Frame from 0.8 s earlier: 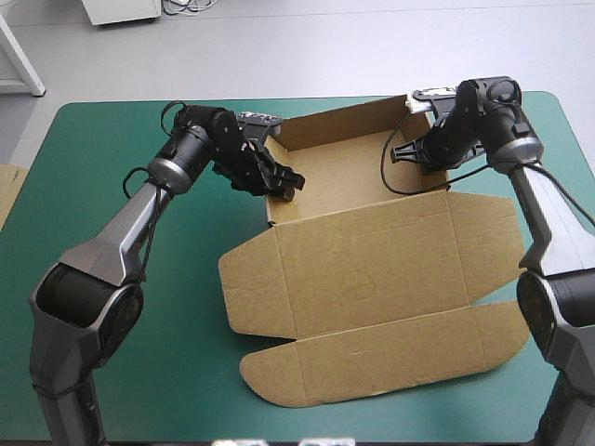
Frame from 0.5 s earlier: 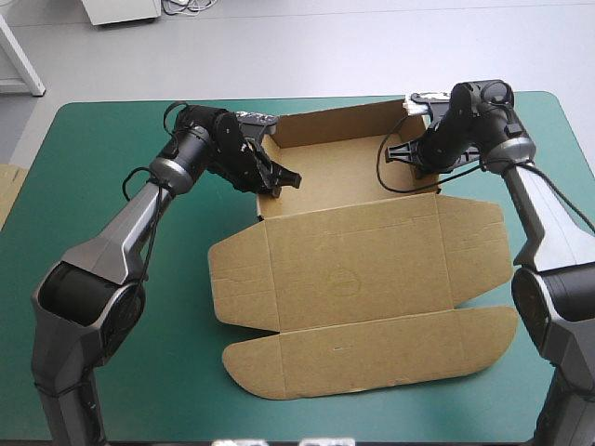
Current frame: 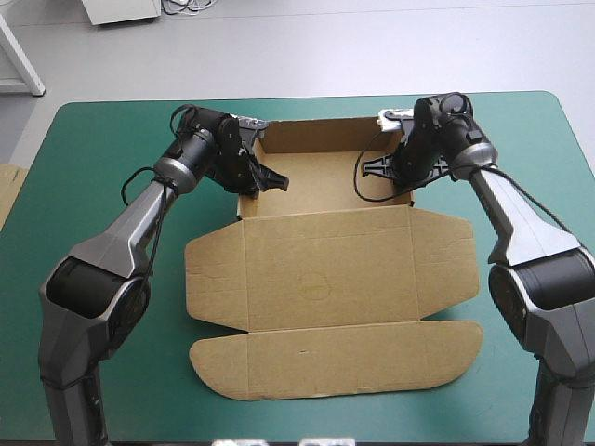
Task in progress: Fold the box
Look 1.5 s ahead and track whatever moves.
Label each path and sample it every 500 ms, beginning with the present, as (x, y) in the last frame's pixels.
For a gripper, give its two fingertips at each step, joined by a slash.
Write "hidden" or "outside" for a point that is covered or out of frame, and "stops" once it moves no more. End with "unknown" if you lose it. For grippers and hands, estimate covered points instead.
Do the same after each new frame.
left gripper: (252, 191)/(246, 191) (257, 203)/(252, 203) stops
right gripper: (403, 189)/(397, 190) (403, 196)/(398, 197) (404, 199)/(398, 200) (404, 202)/(399, 203)

